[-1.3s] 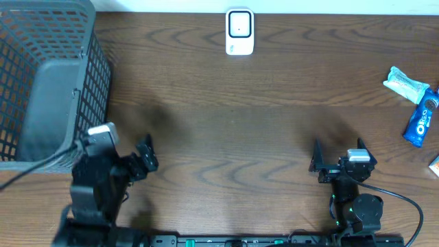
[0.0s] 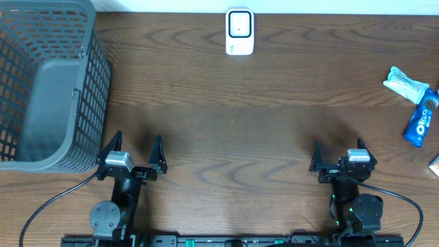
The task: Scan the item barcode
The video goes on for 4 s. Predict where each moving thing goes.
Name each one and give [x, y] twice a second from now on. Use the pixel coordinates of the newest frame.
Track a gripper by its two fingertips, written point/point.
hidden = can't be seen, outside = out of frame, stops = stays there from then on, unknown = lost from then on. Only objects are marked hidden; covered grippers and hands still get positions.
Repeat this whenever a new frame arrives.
robot's left gripper: [121, 131]/[158, 135] [118, 140]/[153, 140] stops

